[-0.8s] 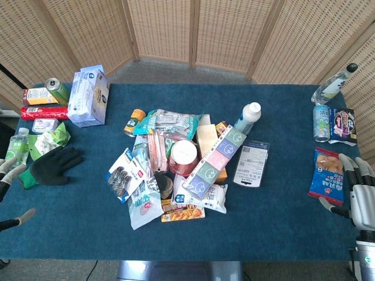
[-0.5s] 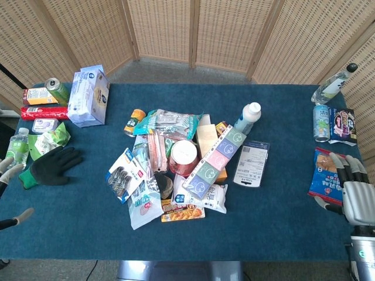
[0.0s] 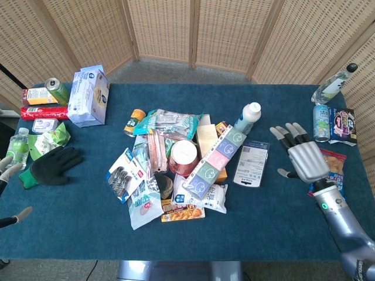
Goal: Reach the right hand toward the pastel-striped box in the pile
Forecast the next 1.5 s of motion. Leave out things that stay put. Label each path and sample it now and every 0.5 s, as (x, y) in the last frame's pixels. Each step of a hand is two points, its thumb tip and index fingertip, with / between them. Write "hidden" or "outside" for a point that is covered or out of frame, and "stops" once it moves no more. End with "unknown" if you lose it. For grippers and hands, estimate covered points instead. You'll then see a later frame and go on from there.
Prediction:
pastel-striped box: (214, 162) (214, 162) (214, 162) (223, 173)
right robot hand: (278, 170)/(271, 128) (238, 166)/(218, 137) (227, 168)/(206, 146) (234, 177)/(214, 160)

